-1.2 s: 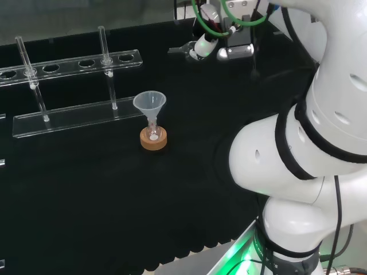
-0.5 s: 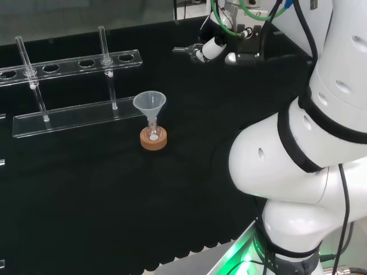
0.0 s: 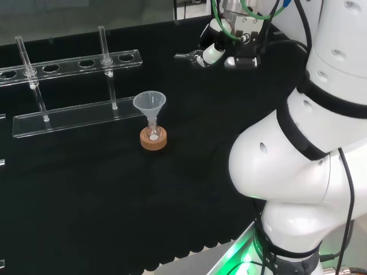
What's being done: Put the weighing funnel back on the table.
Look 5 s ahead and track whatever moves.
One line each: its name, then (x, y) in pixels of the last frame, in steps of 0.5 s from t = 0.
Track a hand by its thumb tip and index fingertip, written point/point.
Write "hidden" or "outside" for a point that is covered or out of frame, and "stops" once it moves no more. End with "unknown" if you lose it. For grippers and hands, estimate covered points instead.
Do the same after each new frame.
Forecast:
glass weighing funnel: (191, 56) (189, 66) (188, 76) (186, 84) (184, 91) (182, 97) (181, 100) stops
five-fingered robot hand: (194, 64)/(199, 52) (192, 73)/(197, 61) (190, 81)/(195, 71) (188, 89)/(192, 79) (186, 95)/(190, 85) (184, 100)/(187, 90) (183, 103)/(186, 94) (182, 105)/(185, 95) (183, 106)/(184, 96) (182, 106)/(180, 89) (182, 97)/(177, 74)

